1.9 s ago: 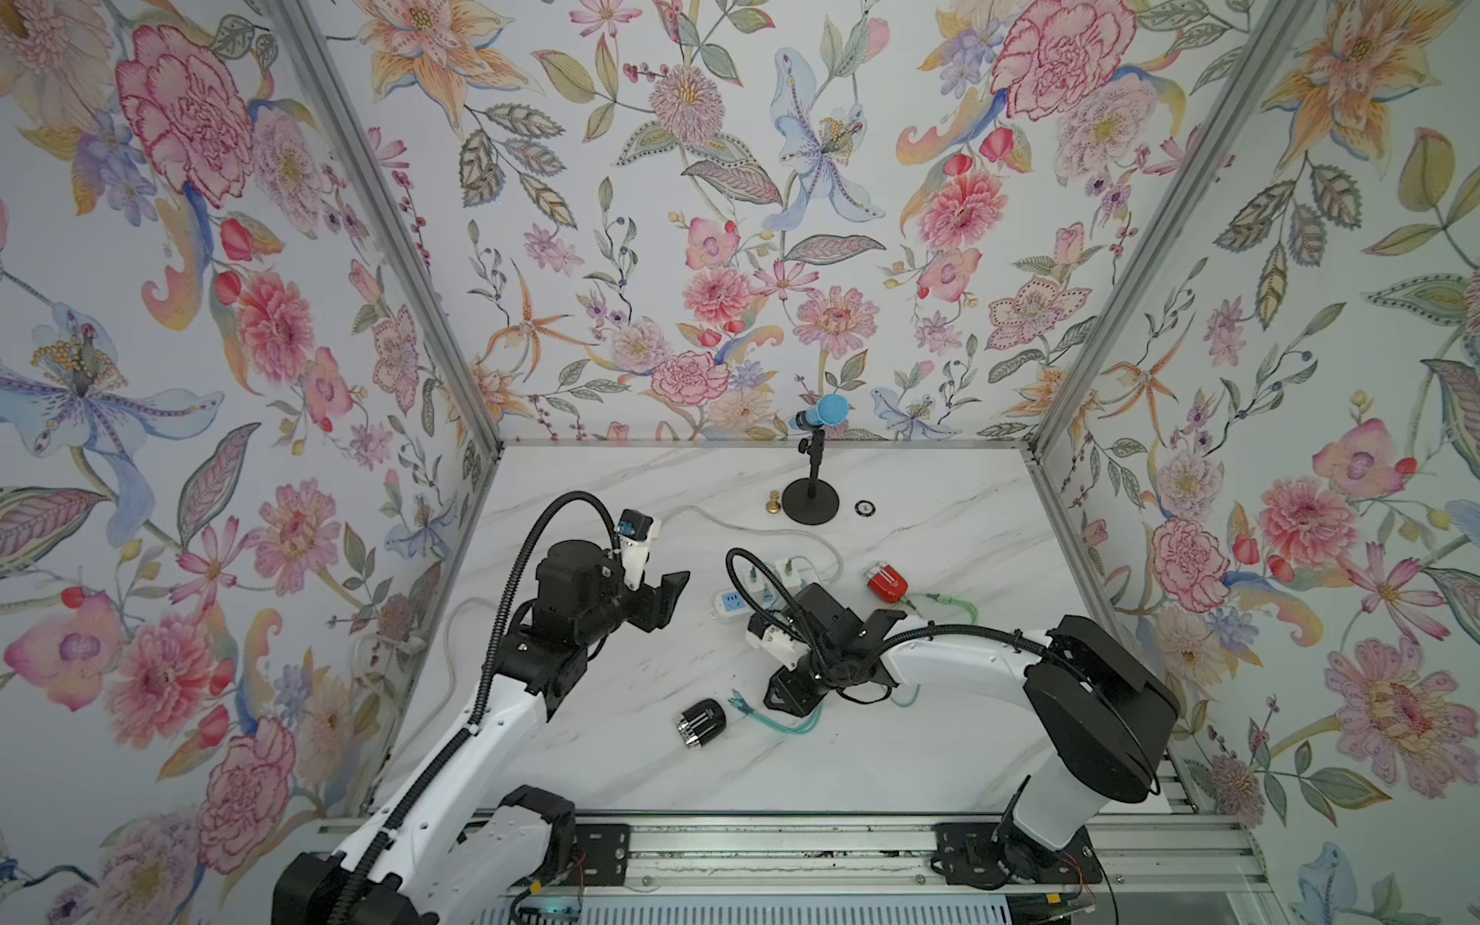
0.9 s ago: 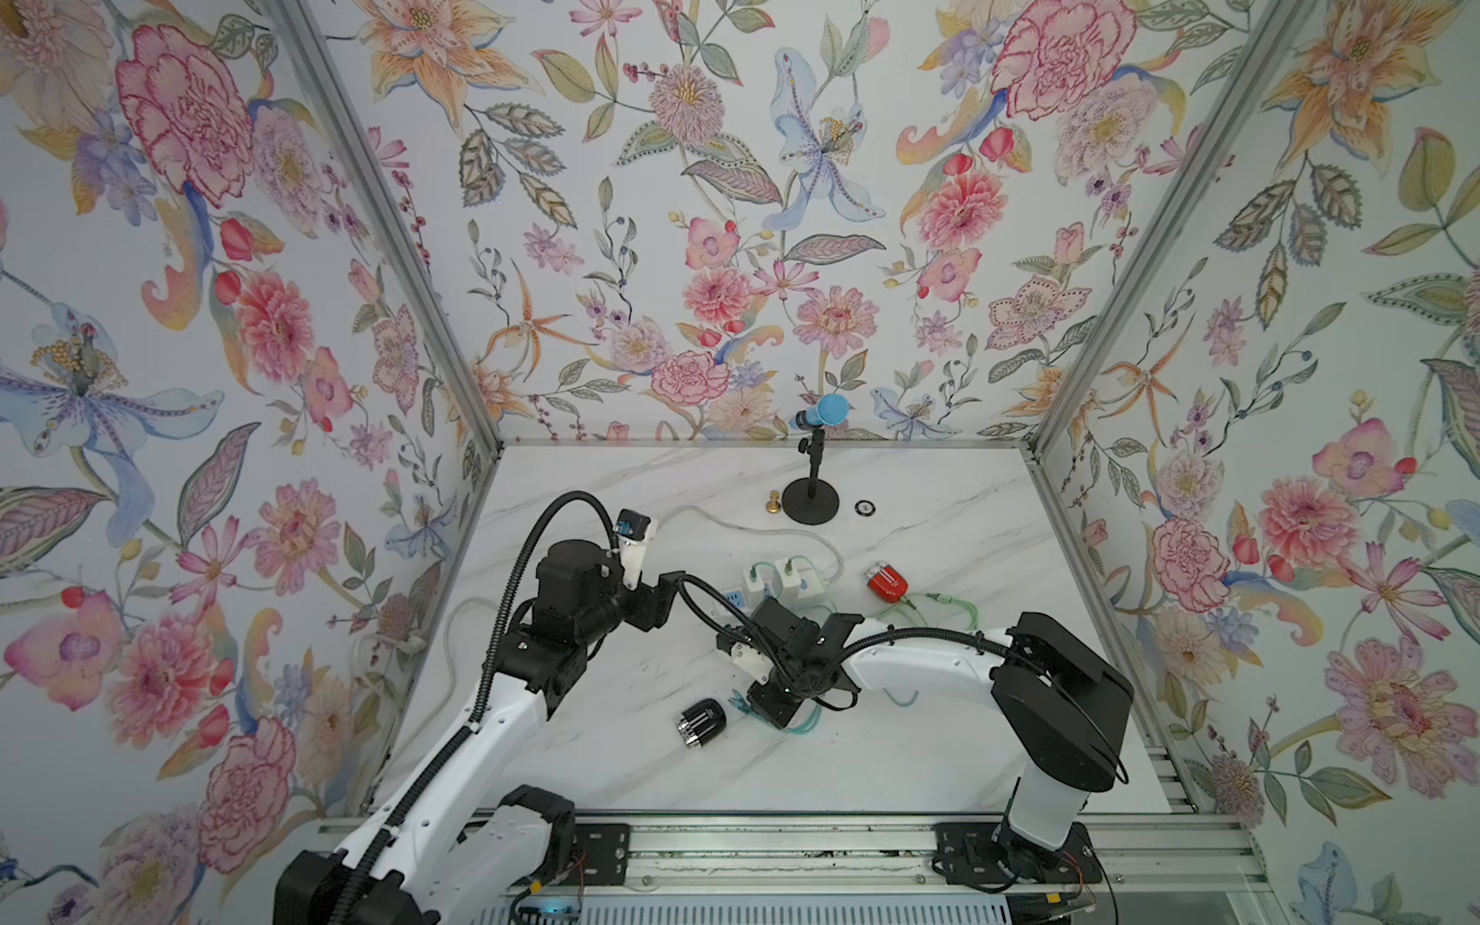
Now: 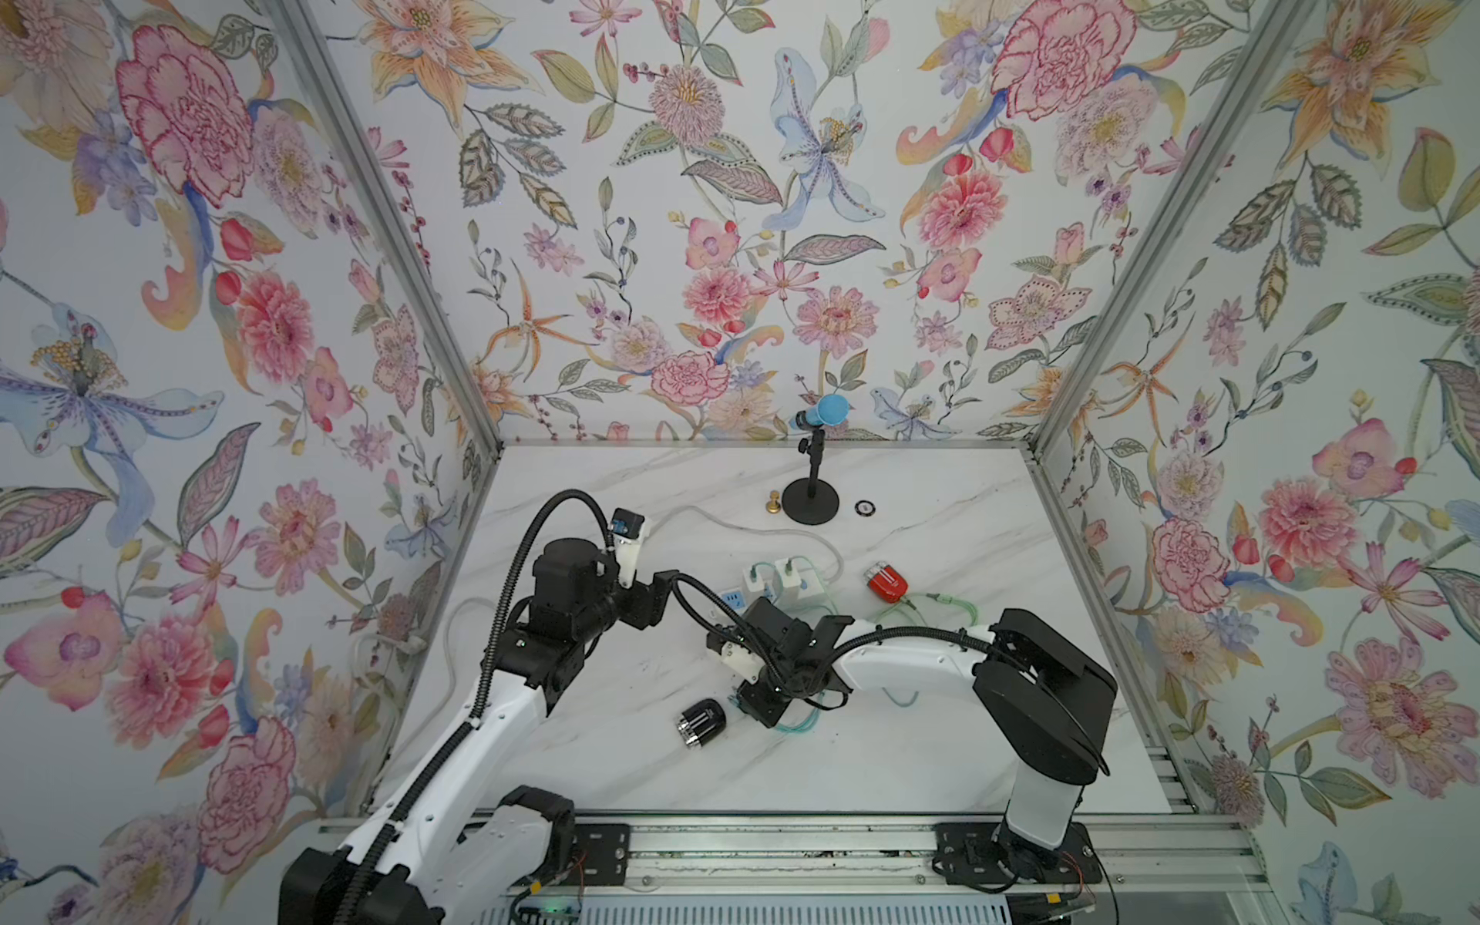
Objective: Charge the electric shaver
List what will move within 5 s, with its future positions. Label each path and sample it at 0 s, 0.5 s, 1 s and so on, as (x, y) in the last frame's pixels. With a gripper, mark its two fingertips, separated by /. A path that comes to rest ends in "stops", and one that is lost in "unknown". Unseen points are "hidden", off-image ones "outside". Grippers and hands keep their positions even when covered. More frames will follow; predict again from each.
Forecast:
left gripper: (678, 571)/(654, 573) (675, 569)/(650, 571) (691, 580)/(661, 578) (726, 615)/(701, 594) (746, 637)/(729, 612) (748, 640)/(740, 623) (747, 635)/(745, 627) stops
right gripper: (742, 705)/(747, 701) (749, 696)/(754, 691) (754, 668)/(758, 664) (755, 662)/(758, 657) (754, 649)/(756, 645) (749, 642)/(751, 637) stops

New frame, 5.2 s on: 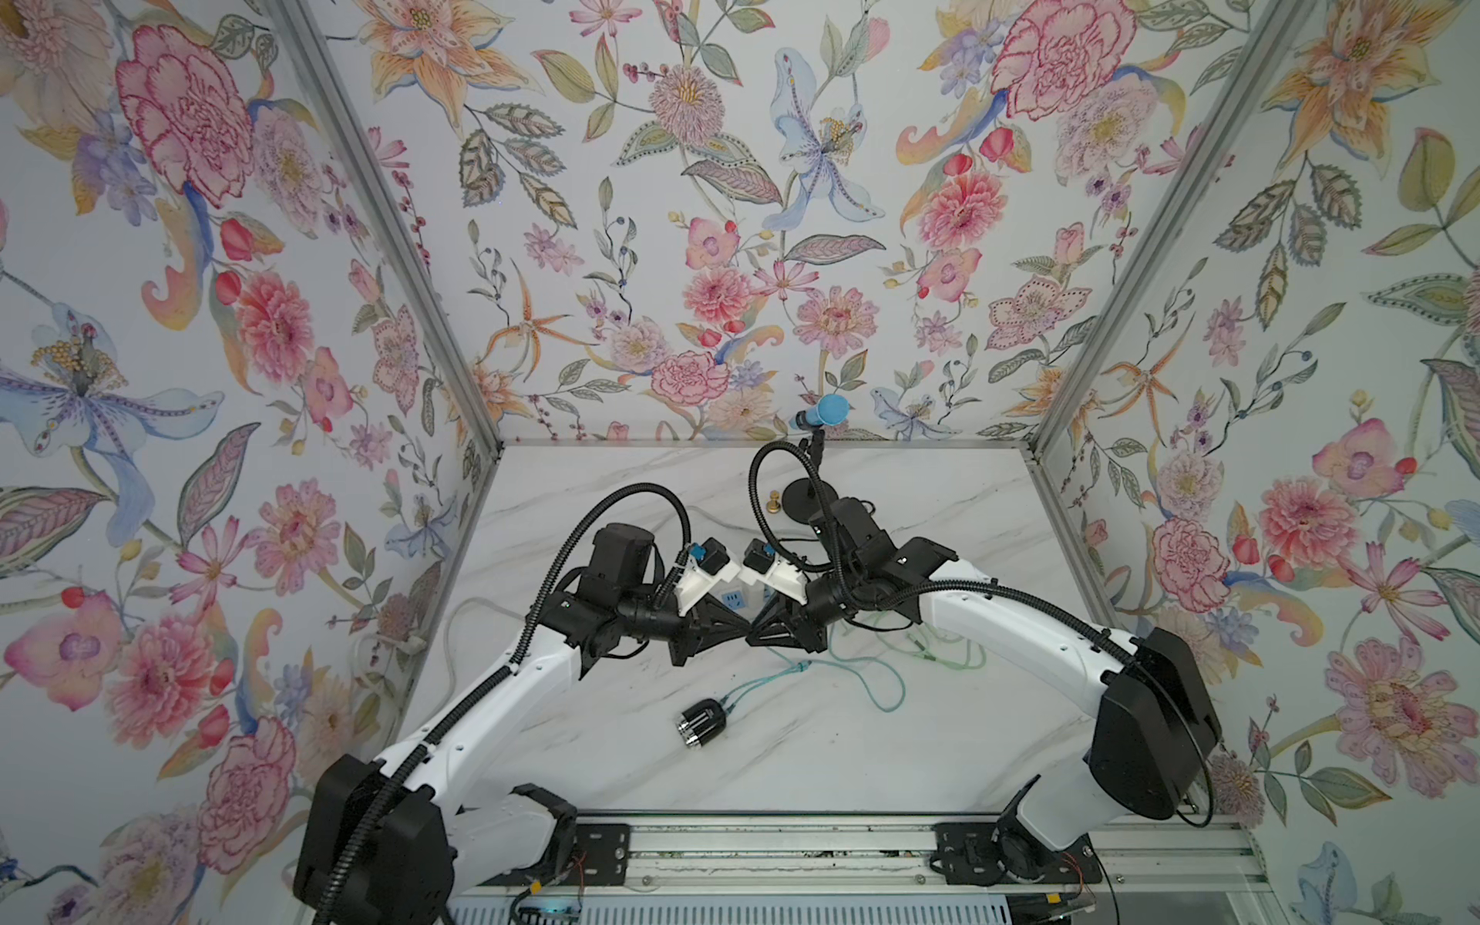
left gripper: (752, 629)/(749, 624) (749, 638)/(747, 617) (732, 663)/(714, 657) (716, 687)/(682, 696) (718, 724)/(686, 717) (717, 734)/(691, 709) stops
right gripper: (747, 641)/(752, 631) (745, 638)/(749, 634) (782, 624)/(786, 619) (819, 609)/(823, 605) (820, 611)/(824, 606) (817, 613)/(822, 608) stops

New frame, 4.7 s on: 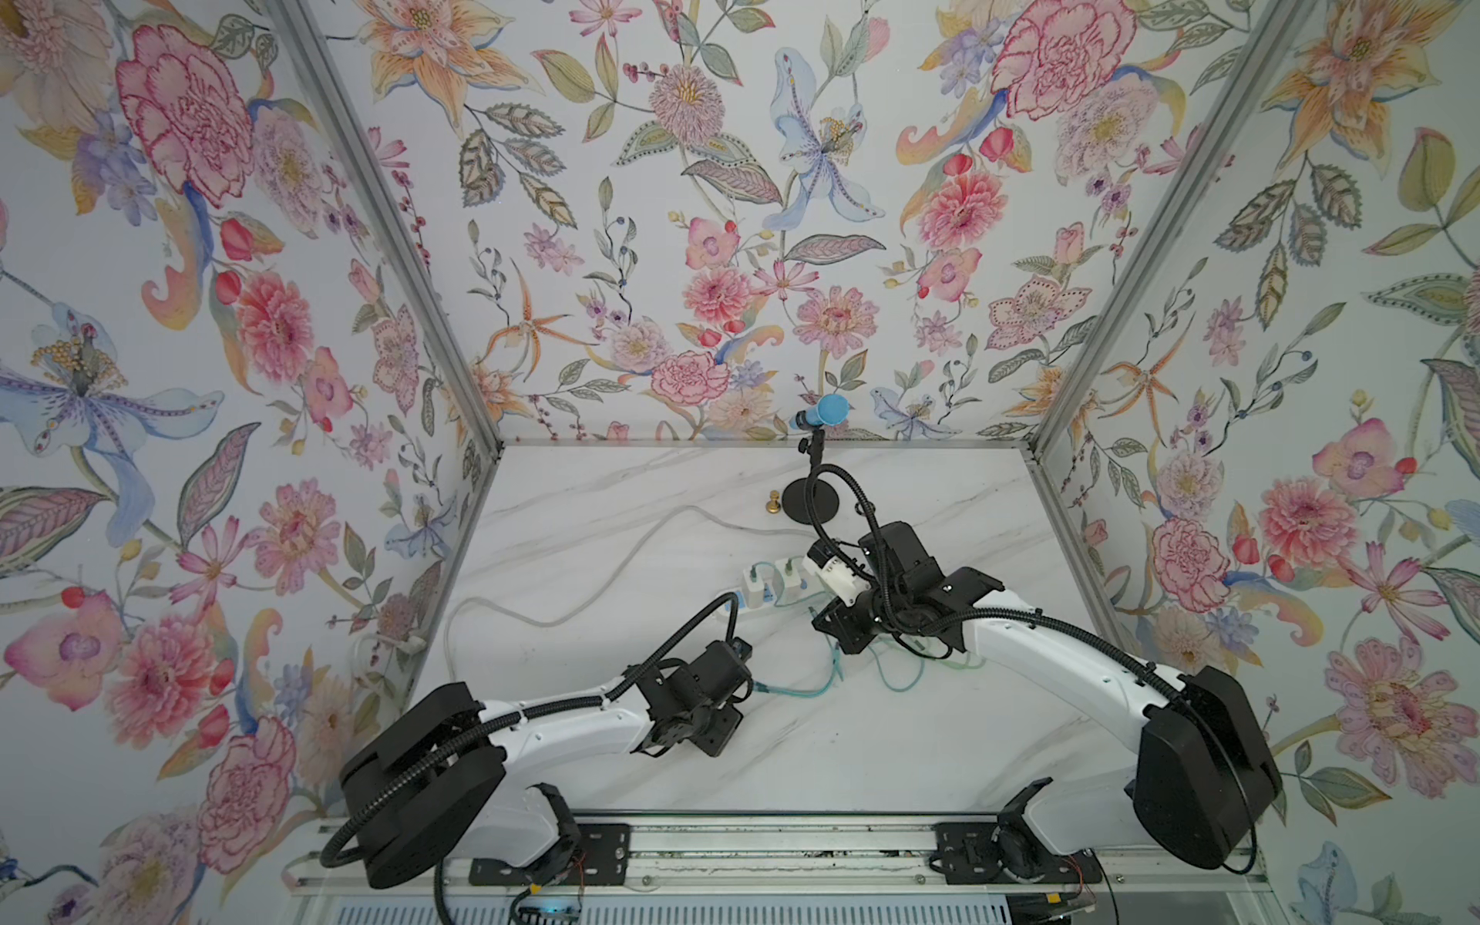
teal charging cable: (835, 650) (835, 650) (835, 650) (835, 648) (829, 653) (823, 674) stops
left gripper: (710, 738)/(694, 710) (712, 734)/(695, 708) (712, 733)/(696, 708) (718, 723)/(700, 698) (726, 674)/(708, 649) (719, 664)/(711, 631) (731, 678)/(726, 638) stops
right gripper: (812, 624)/(816, 620) (813, 623)/(818, 618) (814, 622)/(819, 617) (811, 621)/(816, 616) (786, 635)/(791, 630) (766, 659)/(771, 654) (758, 671)/(763, 666) stops

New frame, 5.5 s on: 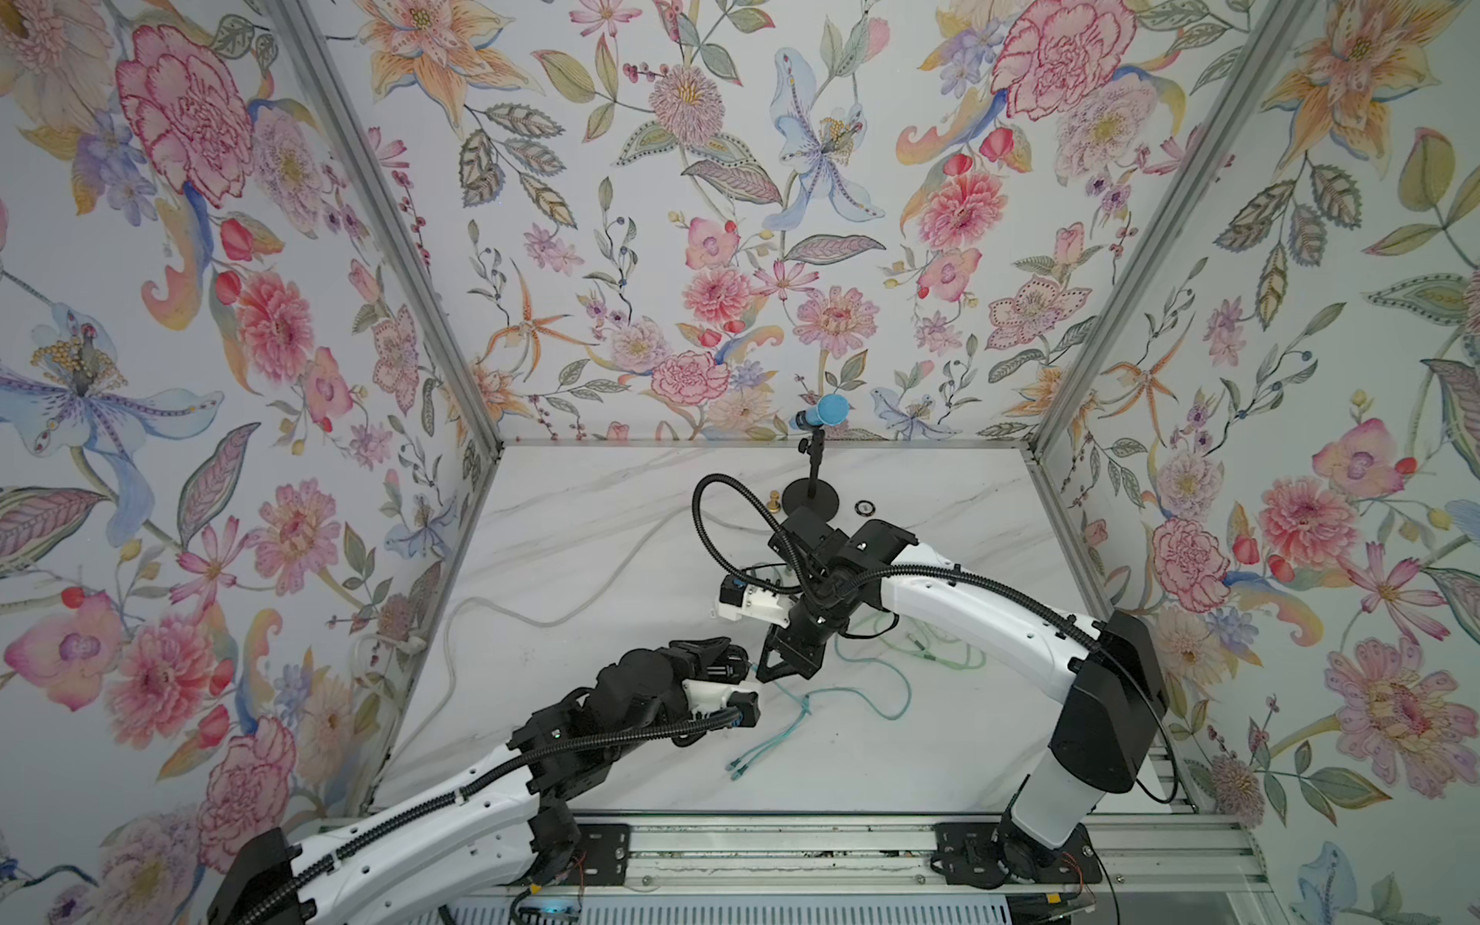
black electric shaver: (724, 661) (729, 667) (734, 673) (740, 679) (744, 685) (744, 689) (746, 685) (749, 705) (731, 680) (712, 665) (705, 663)
teal charging cable: (821, 684) (823, 686) (824, 688) (827, 690) (831, 694) (832, 694) (832, 692) (840, 691) (838, 688) (832, 662) (829, 645)
left gripper: (733, 680)/(728, 641) (737, 686)/(736, 646) (741, 691)/(743, 652) (746, 697)/(751, 657) (748, 704)/(755, 662) (749, 708)/(757, 666) (751, 704)/(758, 662) (757, 723)/(760, 682) (744, 699)/(742, 663) (724, 682)/(718, 650) (715, 679)/(707, 649)
right gripper: (756, 678)/(761, 673) (762, 687)/(764, 681) (768, 696)/(767, 689) (774, 704)/(771, 697) (777, 707)/(775, 701) (780, 708)/(776, 703) (783, 704)/(779, 699) (784, 675)/(777, 667) (819, 622)/(810, 613) (850, 591)/(833, 573) (868, 578)/(845, 555)

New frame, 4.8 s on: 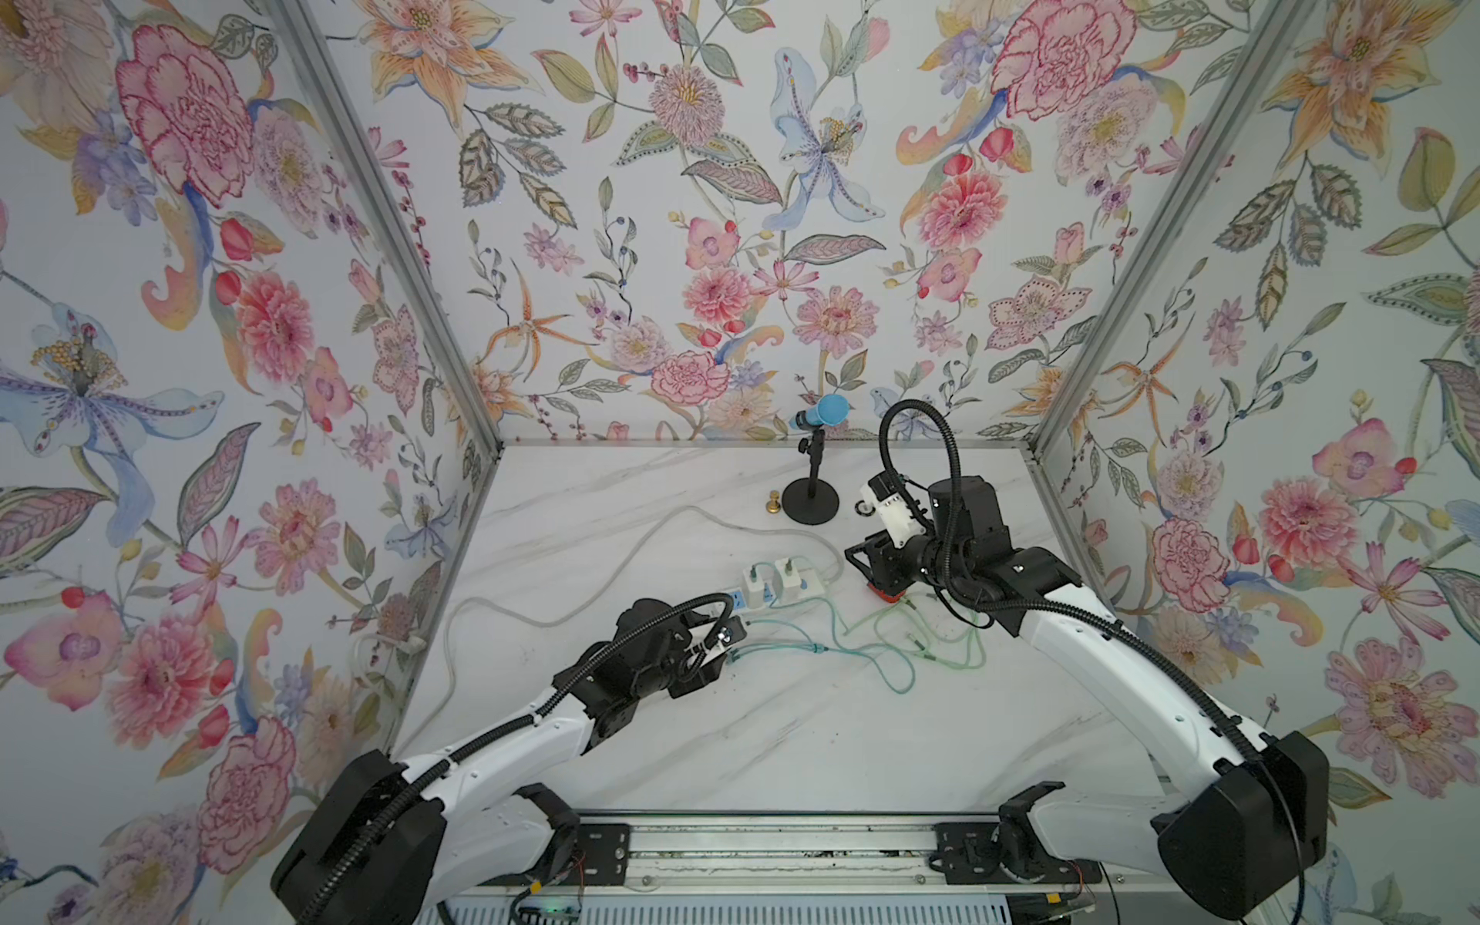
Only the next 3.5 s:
black electric shaver: (701, 659) (712, 669) (724, 678) stops
left gripper: (712, 675)/(703, 645) (720, 686)/(714, 654) (728, 696)/(724, 663) (734, 703)/(727, 664) (680, 643)/(652, 617) (587, 558)/(528, 562) (580, 565)/(512, 576) (585, 560)/(518, 569)
right gripper: (867, 576)/(844, 553) (868, 581)/(846, 559) (869, 585)/(848, 566) (880, 583)/(860, 561) (913, 590)/(904, 562) (945, 605)/(955, 572) (948, 586)/(979, 566) (955, 562)/(1011, 564)

